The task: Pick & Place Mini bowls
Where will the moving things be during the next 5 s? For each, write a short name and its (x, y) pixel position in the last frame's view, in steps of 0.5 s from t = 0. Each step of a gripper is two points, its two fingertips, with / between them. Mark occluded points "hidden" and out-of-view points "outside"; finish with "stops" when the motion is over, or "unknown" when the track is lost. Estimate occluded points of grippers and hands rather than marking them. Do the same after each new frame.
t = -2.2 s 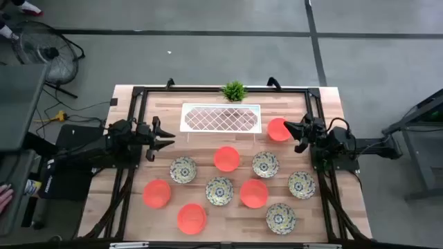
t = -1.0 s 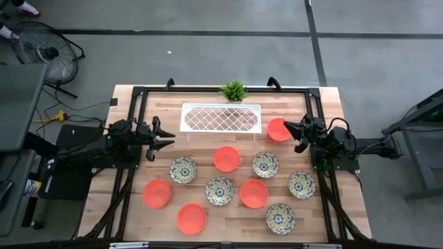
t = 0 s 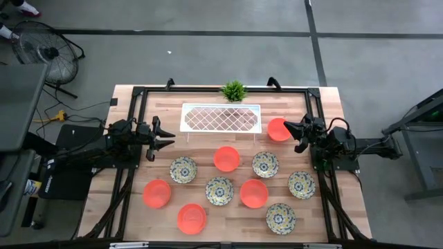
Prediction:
robot's right gripper: (283, 123)/(283, 123) (283, 123)/(283, 123) (283, 123)/(283, 123) (283, 123)/(283, 123) (283, 122)/(283, 122) (287, 127)/(287, 127) (280, 140)/(280, 140) (281, 151)/(282, 151) (276, 156)/(283, 153) (276, 161)/(282, 158) (274, 163)/(279, 160)

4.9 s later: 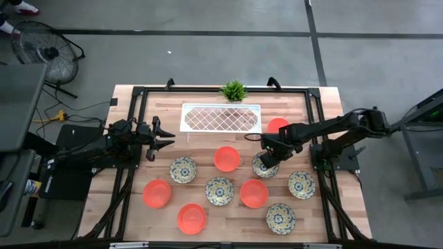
blue and yellow patterned bowl: (265, 165) (265, 165) (266, 165) (264, 167) (267, 160) (259, 138) (249, 118) (244, 116) stops
robot's right gripper: (274, 163)/(279, 160) (275, 161)/(277, 160) (276, 161)/(277, 160) (276, 160)/(276, 160) (278, 155)/(278, 155) (273, 131)/(273, 131) (261, 112)/(261, 112) (252, 110)/(252, 110) stops

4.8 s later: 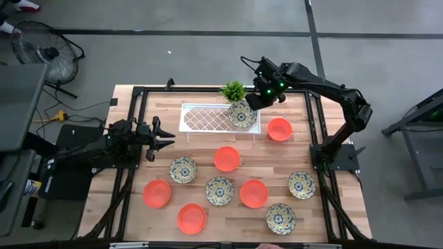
robot's right gripper: (253, 110)/(254, 110) (252, 110)/(255, 109) (273, 118)/(277, 116) (294, 149)/(299, 147) (297, 168)/(301, 165) (296, 177)/(300, 175) (286, 187)/(291, 185) (284, 185)/(289, 184) (287, 184)/(292, 183) (290, 185)/(291, 185) (291, 186)/(291, 186)

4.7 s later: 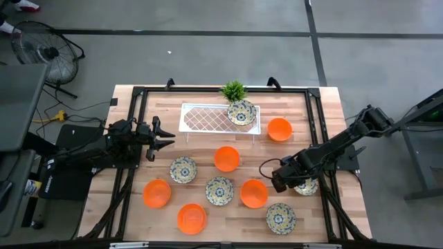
blue and yellow patterned bowl: (305, 182) (302, 180) (300, 179) (297, 177) (293, 171) (291, 170) (293, 174) stops
robot's right gripper: (291, 185)/(291, 185) (291, 186)/(292, 185) (290, 181)/(290, 181) (289, 179)/(289, 179) (281, 175)/(282, 175) (278, 175)/(278, 175) (281, 180)/(281, 180) (279, 178)/(279, 178) (280, 180)/(280, 180) (277, 176)/(277, 176) (277, 173)/(277, 173)

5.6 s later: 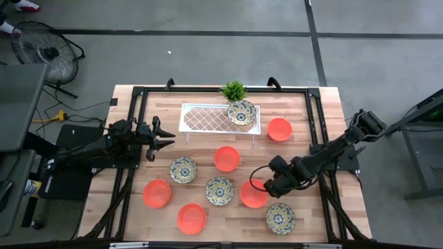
blue and yellow patterned bowl: (293, 174) (291, 170) (289, 161) (283, 136) (271, 119) (256, 112) (241, 105) (239, 108) (242, 108) (242, 111) (241, 112)
robot's right gripper: (278, 177)/(278, 177) (276, 171)/(276, 171) (277, 160)/(277, 160) (277, 138)/(277, 138) (258, 113)/(258, 113) (243, 109)/(243, 109) (236, 116)/(236, 116) (234, 118)/(234, 118) (236, 117)/(236, 117) (237, 120)/(237, 120) (236, 122)/(236, 122)

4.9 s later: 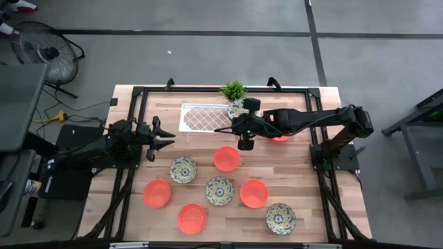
robot's right gripper: (236, 122)/(236, 122) (236, 123)/(236, 123) (238, 124)/(238, 123) (239, 127)/(240, 121) (245, 126)/(246, 117) (253, 116)/(254, 115) (250, 116)/(250, 116) (249, 118)/(249, 118) (246, 118)/(246, 118) (262, 140)/(262, 140) (280, 150)/(280, 150)

